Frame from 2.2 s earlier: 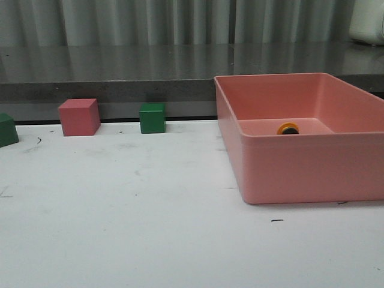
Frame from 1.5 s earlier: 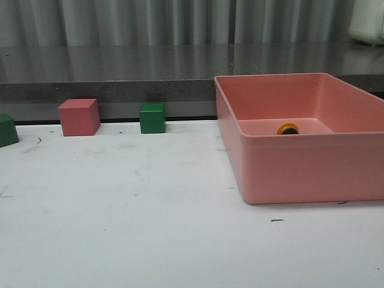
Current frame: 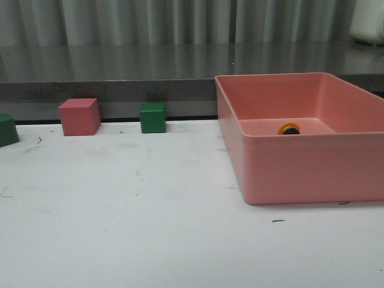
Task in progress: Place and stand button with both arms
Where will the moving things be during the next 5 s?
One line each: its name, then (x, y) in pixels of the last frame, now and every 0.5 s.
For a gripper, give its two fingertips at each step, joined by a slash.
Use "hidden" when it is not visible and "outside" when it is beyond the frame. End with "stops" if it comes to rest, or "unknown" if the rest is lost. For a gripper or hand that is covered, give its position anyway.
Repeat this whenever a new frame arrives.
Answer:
yellow-capped push button: (293, 143) (293, 143) (293, 143) (293, 143) (293, 143) (293, 143) (278, 95) (206, 69) (70, 121) (87, 152) (109, 177)
robot's right gripper: outside outside (347, 6)/outside (274, 91)/(316, 95) (272, 135)/(311, 140) (279, 144)/(302, 146) (277, 104)/(299, 106) (189, 51)/(214, 55) (43, 121)/(78, 123) (91, 172)/(119, 173) (92, 179)/(120, 180)

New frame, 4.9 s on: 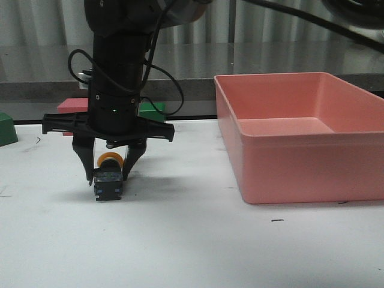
robot's left gripper: outside outside outside outside outside outside outside outside outside (13, 66)/(62, 62) (68, 133)/(116, 128)
robot's right gripper: (92, 179)/(120, 180) (75, 136)/(115, 140) (70, 40)/(70, 40) outside outside outside outside stops

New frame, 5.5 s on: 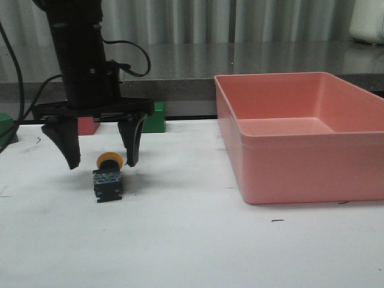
yellow-capped push button: (109, 178) (108, 170) (102, 157) (80, 131) (57, 105) (56, 108) (81, 146) (78, 160) (77, 164) stops
robot's left gripper: (83, 171)/(128, 170) (90, 186)/(125, 184) (99, 161)/(119, 162) (72, 132)/(94, 135) (42, 74)/(63, 73) (65, 109)/(82, 113) (89, 153)/(105, 157) (85, 165)/(101, 172) (75, 136)/(104, 147) outside/(25, 33) outside

